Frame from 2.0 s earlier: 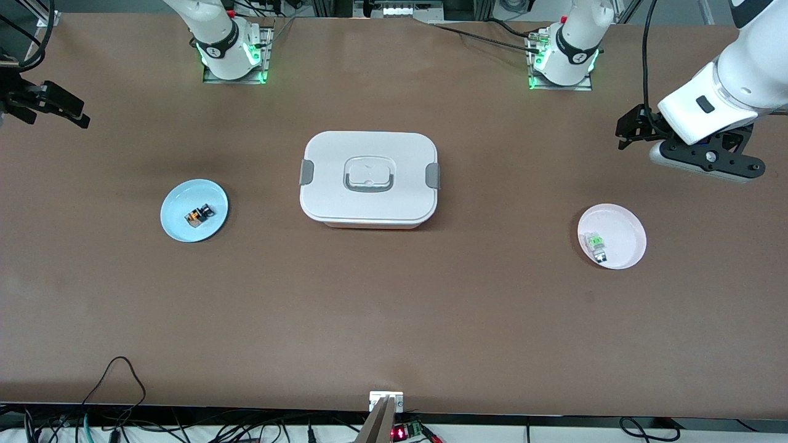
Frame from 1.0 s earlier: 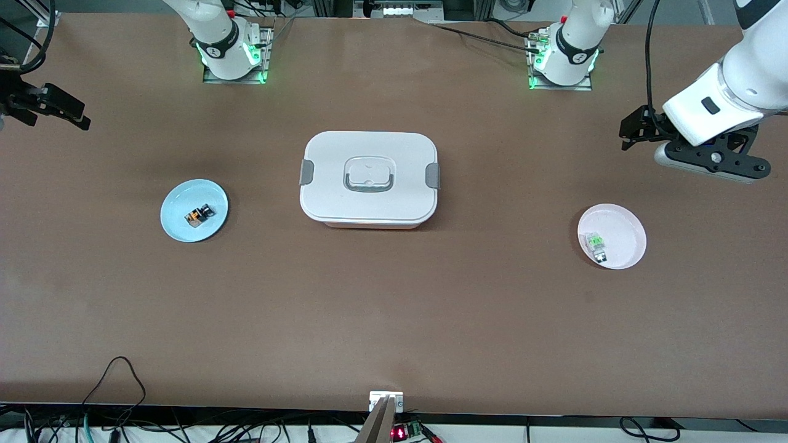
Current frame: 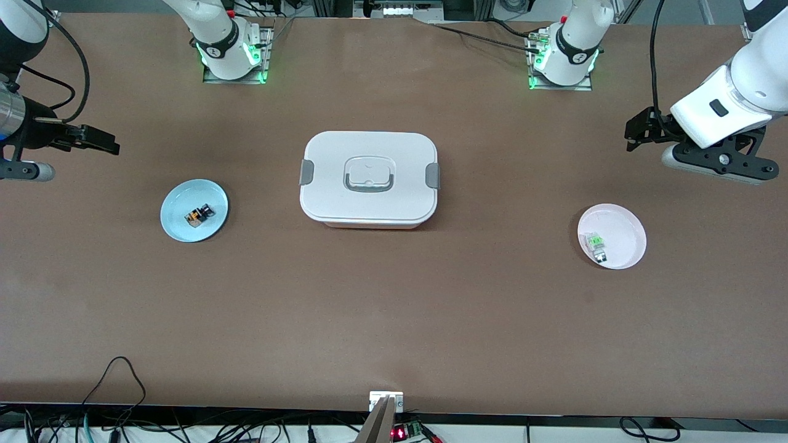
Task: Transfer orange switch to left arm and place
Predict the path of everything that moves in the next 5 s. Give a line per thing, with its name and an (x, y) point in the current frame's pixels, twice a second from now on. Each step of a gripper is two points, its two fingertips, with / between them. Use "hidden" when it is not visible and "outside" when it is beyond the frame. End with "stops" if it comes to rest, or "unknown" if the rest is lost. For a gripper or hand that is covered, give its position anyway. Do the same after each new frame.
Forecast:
robot's right gripper: (72, 147)/(115, 150) (88, 155)/(130, 158) (112, 181)/(151, 182) (150, 202)/(185, 195) (162, 212)/(195, 203) (172, 218)/(203, 209) (180, 216)/(210, 206) (184, 213)/(214, 203) (187, 215)/(216, 205) stops

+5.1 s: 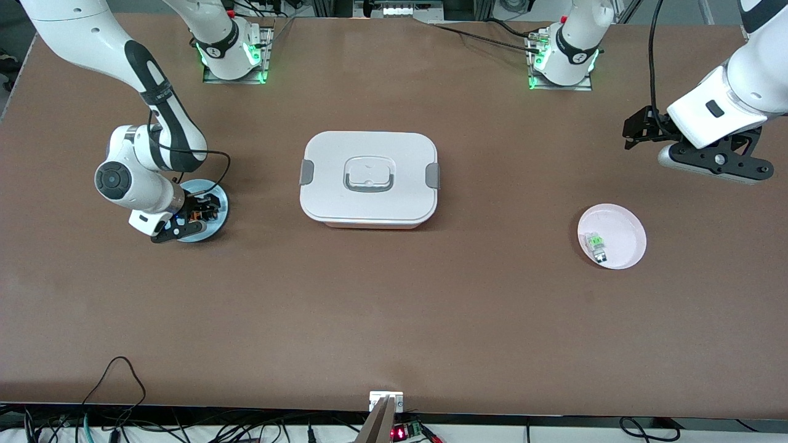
orange and black switch: (199, 215) (196, 216) (183, 217) (175, 218) (196, 214) (238, 198) (276, 185) (309, 177) (346, 175) (371, 174) (389, 171)
robot's left gripper: (628, 145)/(680, 157) (628, 145)/(679, 157) (628, 145)/(679, 157) (627, 146)/(678, 157) (598, 132)/(641, 147) (575, 131)/(598, 150) (533, 149)/(540, 166) (494, 171)/(496, 176) (451, 167)/(447, 185) (424, 182)/(417, 206) (403, 173)/(399, 195)
robot's right gripper: (191, 216)/(214, 209) (191, 217)/(213, 210) (173, 224)/(197, 215) (162, 228)/(189, 215) (185, 220)/(213, 199) (230, 212)/(249, 182) (279, 202)/(291, 166) (305, 199)/(315, 162) (355, 195)/(360, 160) (380, 189)/(385, 155) (394, 188)/(399, 154)

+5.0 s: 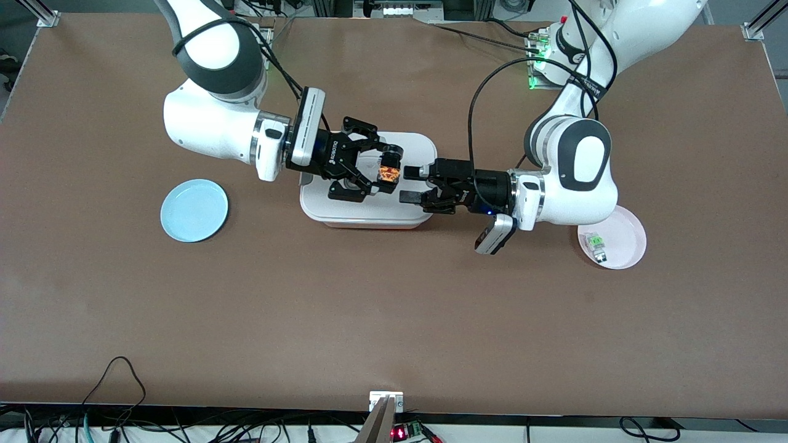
orange and black switch: (389, 171) (395, 177) (397, 177) (402, 179) (423, 190) (461, 211) (514, 215) hidden hidden hidden (618, 243)
robot's left gripper: (404, 173)/(399, 195) (377, 164)/(376, 175) (378, 165)/(377, 175) (382, 167)/(381, 177) (401, 177)/(403, 186) (446, 203)/(454, 212) (509, 217)/(518, 226) (589, 235)/(595, 247) (627, 239)/(630, 251) (624, 240)/(625, 252) (615, 235)/(617, 252)
robot's right gripper: (394, 188)/(399, 153) (399, 191)/(405, 157) (398, 193)/(405, 151) (398, 192)/(407, 144) (385, 195)/(397, 145) (324, 236)/(345, 187) (264, 262)/(289, 223) (237, 249)/(267, 221) (179, 225)/(217, 212) (108, 186)/(156, 179) (60, 181)/(107, 181)

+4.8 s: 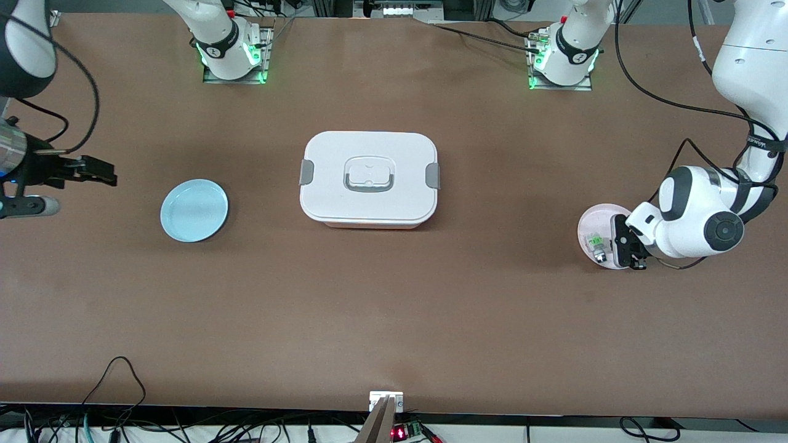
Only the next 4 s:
robot's left gripper: (616, 239)/(617, 251) (618, 230)/(620, 257) (627, 217)/(633, 250) (641, 188)/(663, 223) (605, 162)/(644, 187) (627, 174)/(675, 193) (638, 182)/(688, 187) (635, 169)/(683, 174) (638, 163)/(688, 169)
robot's right gripper: (66, 183)/(114, 181) (63, 177)/(109, 183) (57, 174)/(104, 178) (39, 153)/(89, 157) (42, 141)/(91, 146) (42, 141)/(92, 146) (36, 140)/(85, 146) stops

